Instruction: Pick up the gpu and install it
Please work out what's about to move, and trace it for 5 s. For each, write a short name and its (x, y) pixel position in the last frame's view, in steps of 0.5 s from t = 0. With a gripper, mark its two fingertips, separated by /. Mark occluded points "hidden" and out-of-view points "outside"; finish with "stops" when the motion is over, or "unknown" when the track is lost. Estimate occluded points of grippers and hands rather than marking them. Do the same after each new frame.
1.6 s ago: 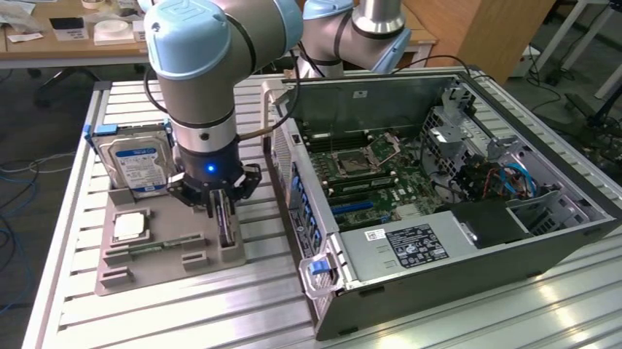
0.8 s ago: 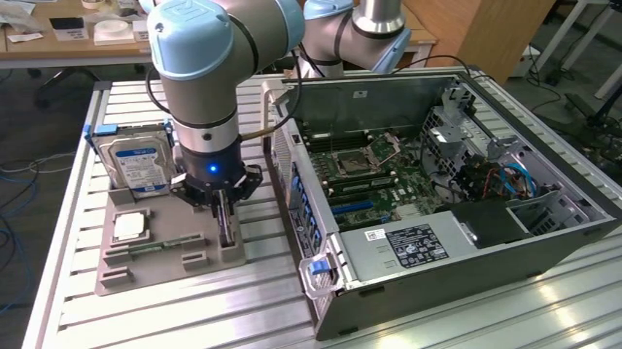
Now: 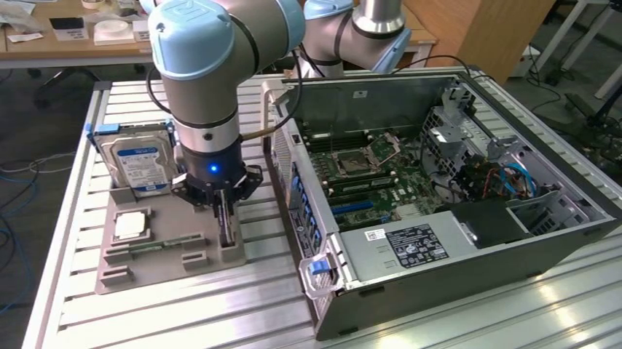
graphics card: (223, 209) (223, 209) (223, 209) (223, 207) (223, 206) (222, 203) (222, 201) (222, 201) (221, 199) stops
gripper: (228, 212)/(217, 213) (228, 211)/(217, 213) (228, 211)/(217, 213) (228, 211)/(217, 213) (228, 207)/(216, 208) (228, 204)/(216, 206) (227, 202)/(215, 203) (227, 202)/(215, 203) (227, 201)/(215, 202) (227, 198)/(215, 199) (226, 195)/(214, 197)

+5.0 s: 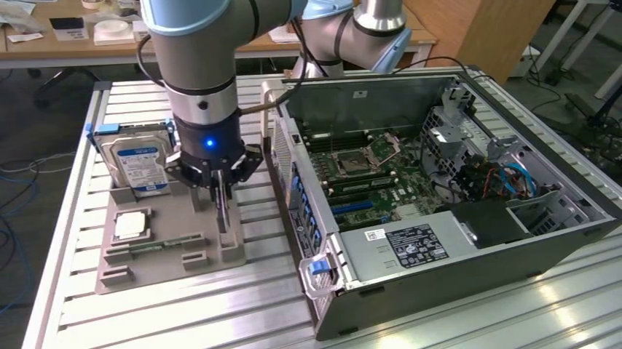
graphics card: (220, 195) (219, 192) (219, 190) (219, 187) (218, 184) (218, 182) (217, 179) (217, 176) (217, 173) (217, 170) (216, 166)
gripper: (226, 195)/(214, 197) (226, 194)/(214, 195) (226, 191)/(214, 193) (226, 188)/(213, 190) (225, 185)/(213, 186) (225, 182)/(212, 183) (224, 179)/(212, 180) (224, 176)/(211, 177) (224, 174)/(211, 175) (223, 171)/(210, 172) (223, 167)/(210, 168)

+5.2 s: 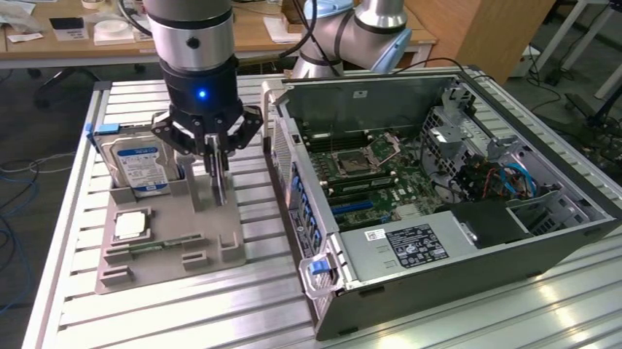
graphics card: (216, 165) (215, 160) (214, 155) (214, 151) (213, 148) (213, 144) (212, 140) (211, 135) (211, 131) (211, 128) (210, 124)
gripper: (223, 165)/(210, 167) (222, 161)/(209, 163) (222, 156)/(208, 158) (221, 152)/(207, 153) (221, 148)/(207, 149) (220, 144)/(206, 145) (220, 140)/(205, 141) (220, 137)/(205, 138) (219, 133)/(204, 134) stops

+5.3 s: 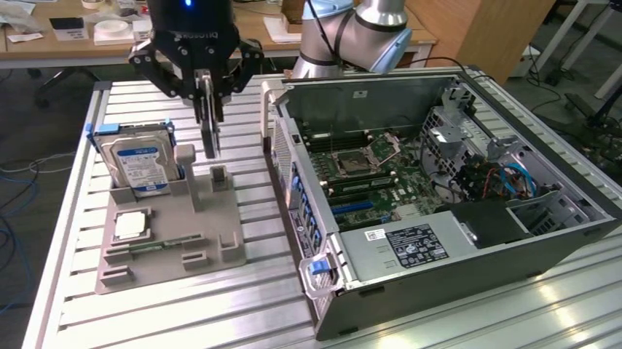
graphics card: (208, 113) (214, 106) (224, 105) (231, 104) (239, 103) (246, 103) (254, 102) (260, 102) (267, 102) (274, 101) (281, 100)
gripper: (218, 119)/(202, 120) (223, 109)/(207, 110) (231, 108)/(216, 109) (237, 107)/(222, 108) (244, 107)/(229, 108) (250, 106)/(235, 107) (256, 106)/(242, 107) (262, 105)/(248, 106) (268, 105)/(254, 106) (274, 104)/(260, 106) (281, 104)/(267, 105)

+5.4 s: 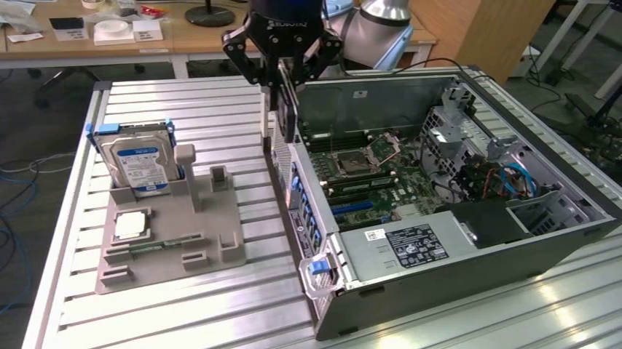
graphics card: (287, 100) (294, 99) (301, 99) (308, 99) (315, 99) (322, 98) (325, 99) (329, 99) (332, 100) (335, 100) (339, 100)
gripper: (286, 104)/(272, 105) (293, 103)/(279, 104) (299, 103)/(285, 104) (305, 102)/(292, 103) (311, 102)/(298, 103) (317, 101)/(304, 102) (322, 101)/(309, 102) (324, 101)/(310, 102) (327, 100)/(314, 101) (330, 100)/(317, 101) (333, 100)/(320, 101)

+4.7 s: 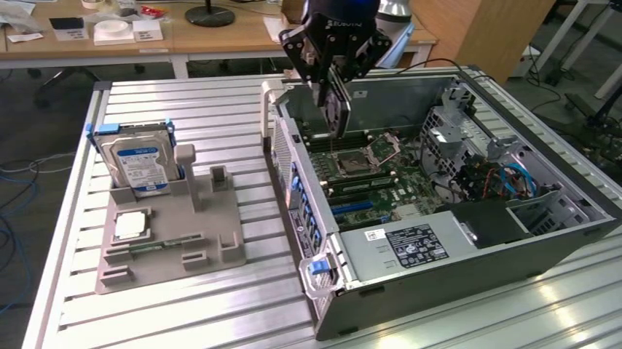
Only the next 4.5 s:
graphics card: (336, 100) (341, 100) (344, 100) (348, 100) (352, 100) (356, 100) (360, 100) (365, 100) (369, 100) (373, 100)
gripper: (332, 100)/(318, 101) (335, 100)/(322, 101) (338, 100)/(325, 100) (342, 99)/(329, 100) (345, 99)/(332, 100) (349, 99)/(336, 100) (353, 99)/(340, 99) (357, 98)/(344, 99) (361, 98)/(348, 99) (365, 98)/(352, 99)

